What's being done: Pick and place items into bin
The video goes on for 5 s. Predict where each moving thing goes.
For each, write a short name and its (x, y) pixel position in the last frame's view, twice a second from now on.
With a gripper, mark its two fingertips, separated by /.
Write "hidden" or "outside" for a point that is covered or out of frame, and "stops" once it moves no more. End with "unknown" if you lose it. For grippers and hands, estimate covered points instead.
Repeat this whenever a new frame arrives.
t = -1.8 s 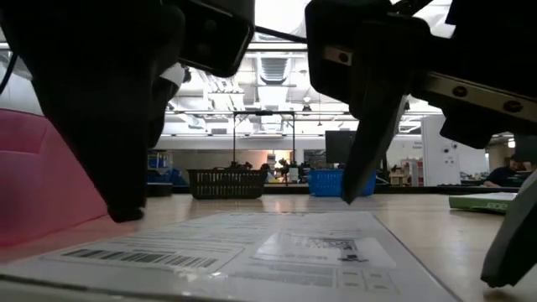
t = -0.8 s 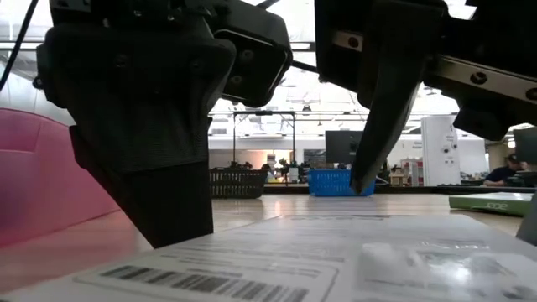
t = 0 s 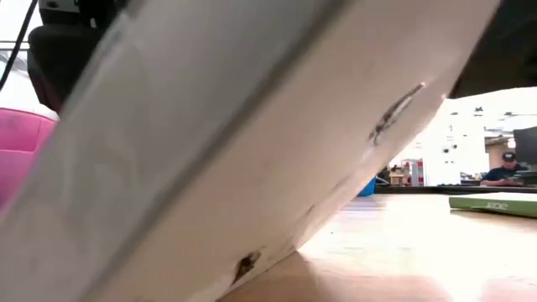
white and green Acer box: (248, 143) (231, 143) (373, 197) (357, 181) (300, 186) (373, 252) (384, 265) (378, 264) (352, 237) (329, 154) (379, 211)
robot's left gripper: (221, 267)/(221, 267) (238, 258)/(238, 258) (201, 264)/(201, 264) (223, 247)/(223, 247) (285, 221)/(285, 221) (289, 207)/(289, 207) (286, 217)/(286, 217) (270, 239)/(270, 239) (231, 283)/(231, 283) (234, 281)/(234, 281) (269, 255)/(269, 255)
robot's right gripper: (384, 102)/(292, 61) (373, 92)/(283, 44) (352, 132)/(277, 80) (329, 78)/(256, 36) (314, 43)/(245, 5) (387, 99)/(310, 72) outside/(515, 111) outside/(449, 233) (476, 242)/(352, 161) (426, 135)/(323, 72) (350, 132)/(281, 77)

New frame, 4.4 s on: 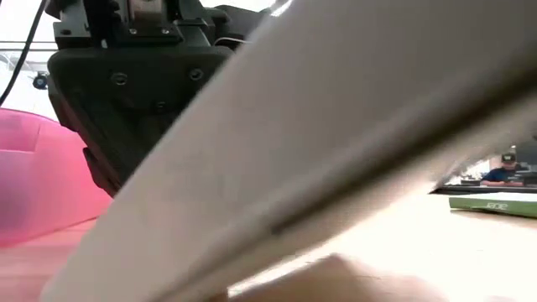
white and green Acer box: (319, 143) (369, 199) (420, 256) (417, 251) (414, 247) (411, 241) (409, 228) (404, 212) (410, 216) (393, 182) (382, 157)
robot's left gripper: (232, 282)/(232, 282) (270, 255)/(270, 255) (265, 256)/(265, 256) (310, 230)/(310, 230) (328, 228)/(328, 228) (324, 232)/(324, 232) (322, 235)/(322, 235) (328, 231)/(328, 231) (333, 229)/(333, 229) (334, 228)/(334, 228) (339, 223)/(339, 223)
robot's right gripper: (433, 134)/(326, 72) (359, 120)/(285, 64) (443, 196)/(361, 152) outside/(454, 192) outside/(428, 210) (496, 194)/(383, 142) (458, 167)/(362, 118) (440, 126)/(346, 80) (459, 147)/(364, 88) (429, 97)/(359, 52) (438, 100)/(368, 58)

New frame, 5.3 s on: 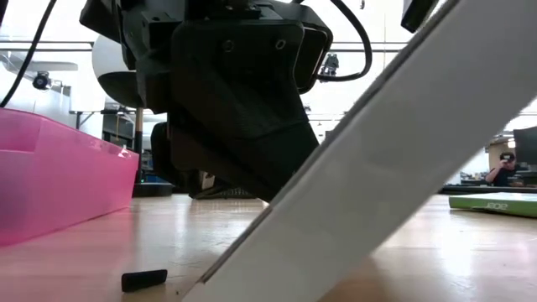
white and green Acer box: (386, 159) (383, 154) (365, 147) (394, 153) (422, 158) (455, 244) (461, 265) (464, 267) (447, 267) (399, 262) (373, 261)
robot's left gripper: (340, 222)/(340, 222) (342, 216)/(342, 216) (355, 194)/(355, 194) (373, 175)/(373, 175) (381, 162)/(381, 162) (380, 167)/(380, 167) (390, 155)/(390, 155) (384, 151)/(384, 151) (354, 185)/(354, 185) (342, 250)/(342, 250) (312, 243)/(312, 243)
robot's right gripper: (441, 103)/(366, 60) (438, 122)/(336, 58) (430, 75)/(325, 24) (404, 74)/(319, 27) (426, 113)/(351, 87) (446, 100)/(393, 88) outside/(532, 122) outside/(525, 88) outside outside/(434, 227) outside/(436, 230)

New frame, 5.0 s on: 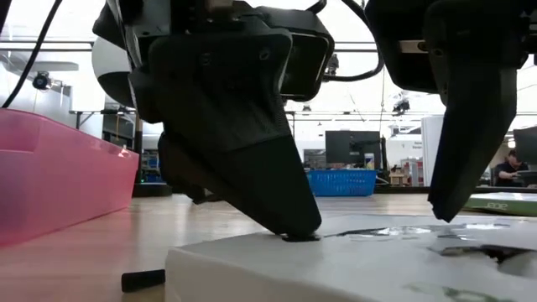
white and green Acer box: (373, 261) (363, 260) (361, 260) (359, 260) (367, 237) (362, 180) (359, 157) (309, 159) (259, 135) (252, 109) (303, 82)
robot's left gripper: (312, 243)/(312, 243) (264, 196)/(264, 196) (261, 182)/(261, 182) (257, 221)/(257, 221) (270, 277)/(270, 277) (272, 277)/(272, 277) (282, 267)/(282, 267) (255, 258)/(255, 258) (291, 220)/(291, 220) (265, 207)/(265, 207) (327, 154)/(327, 154)
robot's right gripper: outside/(436, 230) outside/(436, 231) outside/(411, 222) outside/(391, 218) (457, 245)/(343, 175) (422, 167)/(323, 118) (436, 125)/(338, 90) (437, 79)/(341, 60) (466, 4)/(342, 5) outside outside

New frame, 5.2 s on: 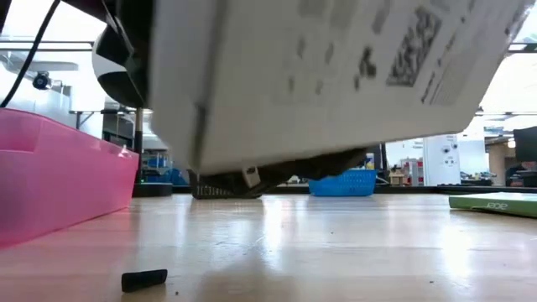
white and green Acer box: (323, 71) (310, 55) hidden hidden hidden hidden hidden hidden (477, 263) (473, 263) (467, 260)
robot's left gripper: (366, 112)/(366, 112) (364, 64)/(364, 64) outside outside outside (360, 31)/(360, 31) (356, 37)/(356, 37) stops
robot's right gripper: outside outside (347, 13)/(297, 0) outside outside outside outside outside outside outside outside

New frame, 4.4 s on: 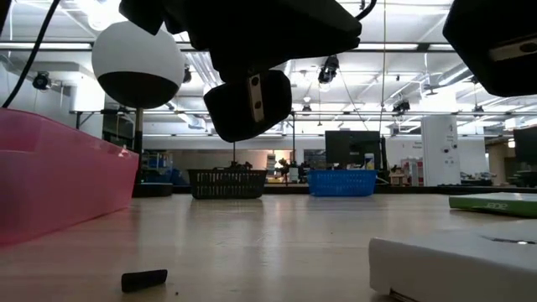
white and green Acer box: (474, 263) (468, 260) (461, 258) (478, 258) (478, 258) (488, 221) (461, 78) (396, 30) (324, 38) (272, 70) (242, 103)
robot's left gripper: (356, 37)/(356, 37) (355, 38)/(355, 38) (356, 38)/(356, 38) (355, 39)/(355, 39) (355, 39)/(355, 39) (347, 2)/(347, 2) outside outside outside outside outside
robot's right gripper: outside outside outside outside outside outside outside outside (314, 24)/(314, 25) (261, 58)/(260, 58) (232, 92)/(232, 92)

